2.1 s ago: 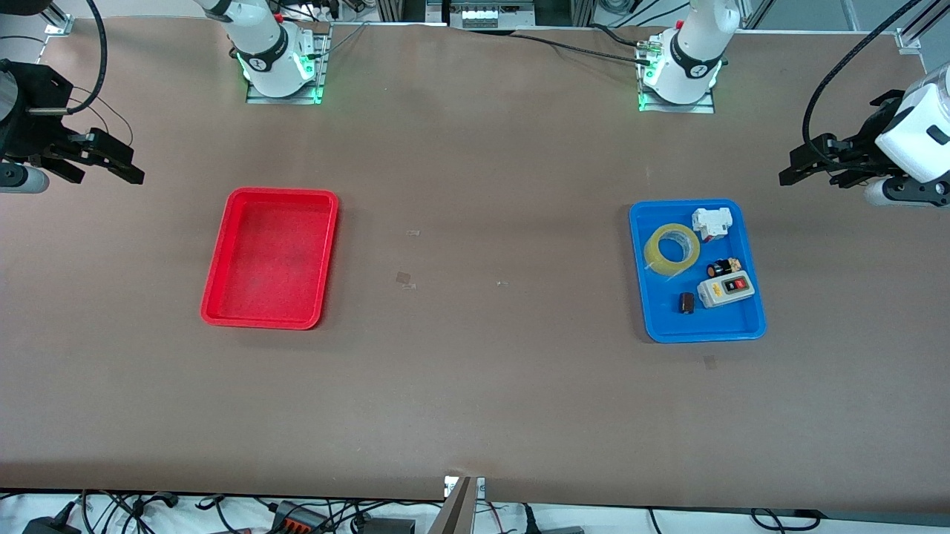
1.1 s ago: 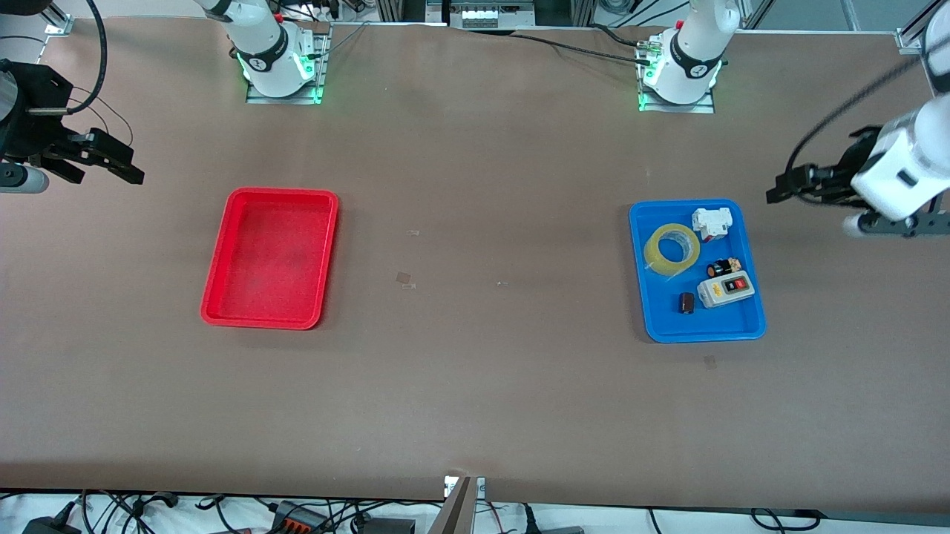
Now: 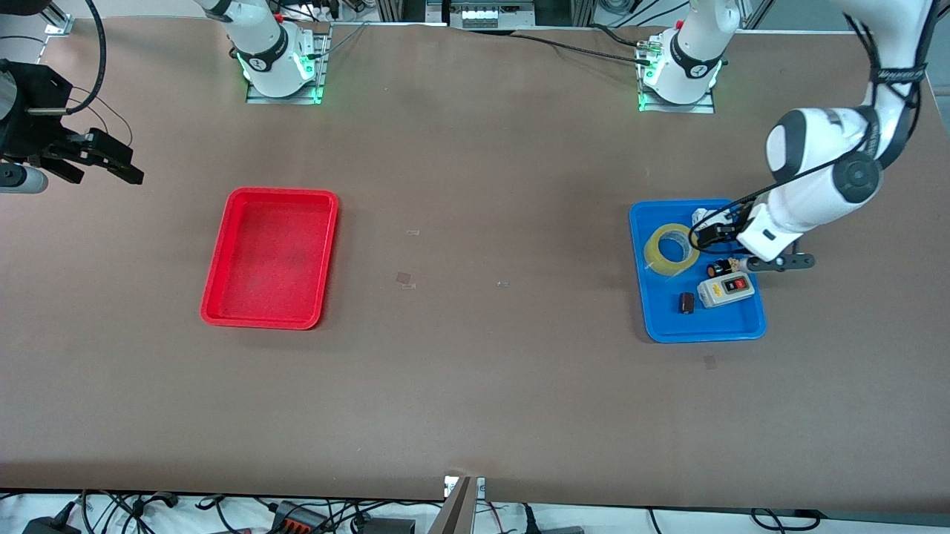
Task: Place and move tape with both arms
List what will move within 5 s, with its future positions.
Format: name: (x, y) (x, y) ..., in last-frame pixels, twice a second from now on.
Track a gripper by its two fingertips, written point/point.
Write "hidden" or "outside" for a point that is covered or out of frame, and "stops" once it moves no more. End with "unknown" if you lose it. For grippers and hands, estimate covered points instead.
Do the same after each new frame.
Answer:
yellow tape roll: (671, 249) (671, 249) (671, 249) (671, 249) (673, 252) (674, 255) (654, 249) (568, 237) (499, 235) (471, 231) (471, 231)
robot's left gripper: (702, 243)/(741, 241) (687, 247)/(725, 245) (679, 248)/(715, 246) (677, 249)/(711, 247) (685, 249)/(696, 249) (690, 254)/(700, 254) (669, 247)/(680, 246) (581, 231)/(592, 230) (509, 233)/(520, 232) (480, 222)/(490, 221) (470, 232)/(506, 229)

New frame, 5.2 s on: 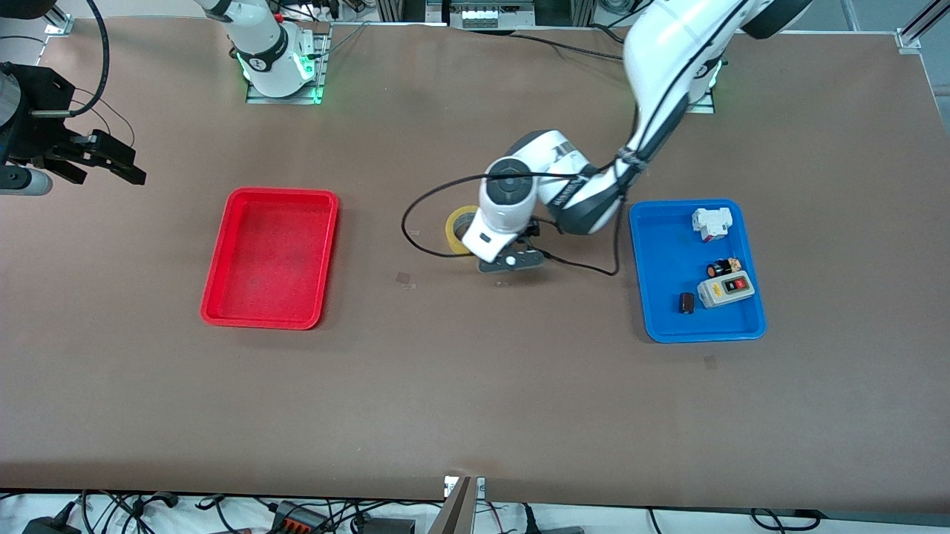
yellow tape roll: (471, 231) (471, 231) (471, 231) (471, 231) (471, 231) (471, 231) (471, 231) (471, 231) (465, 231) (398, 244) (319, 247)
robot's left gripper: (482, 244)/(521, 238) (553, 266)/(596, 254) (665, 265)/(715, 252) (764, 235)/(820, 222) (818, 218)/(874, 206) (799, 183)/(856, 174) (794, 192)/(850, 184) (782, 189)/(839, 183) (775, 193)/(833, 188) stops
robot's right gripper: (80, 177)/(138, 179) (88, 176)/(147, 178) (180, 192)/(236, 185) (287, 210)/(337, 205) (355, 216)/(401, 213) (410, 222)/(451, 220) (434, 224)/(471, 223) (437, 231)/(466, 231) (446, 236)/(456, 236) (372, 243)/(384, 244) (286, 251)/(297, 252)

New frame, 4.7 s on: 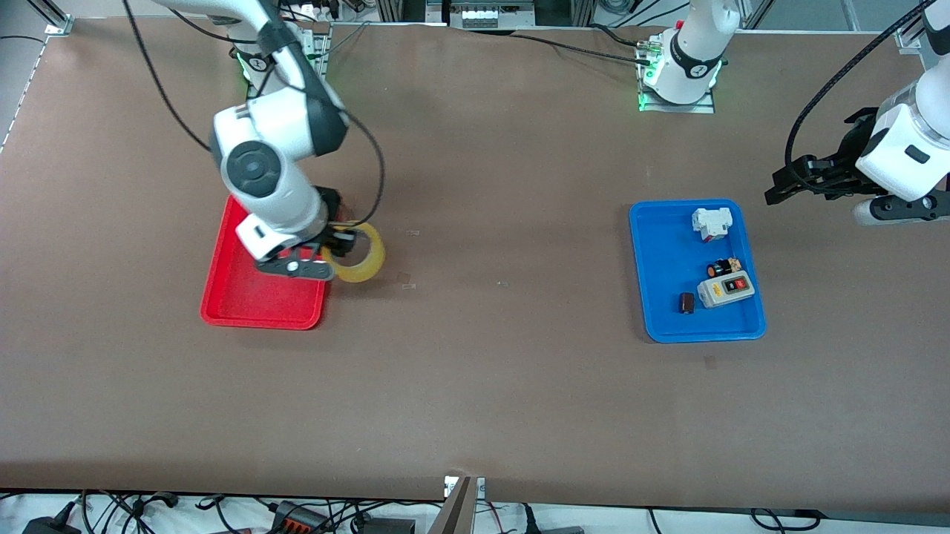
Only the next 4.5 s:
yellow tape roll: (353, 252) (294, 243) (285, 246) (277, 249) stops
robot's right gripper: (327, 252)/(338, 253) (268, 246)/(279, 247) (239, 251)/(249, 251) (250, 254)/(260, 254) (224, 261)/(263, 260) (174, 253)/(220, 255) (116, 192)/(168, 195) (72, 141)/(130, 145) (48, 150)/(110, 157) (50, 151)/(111, 158)

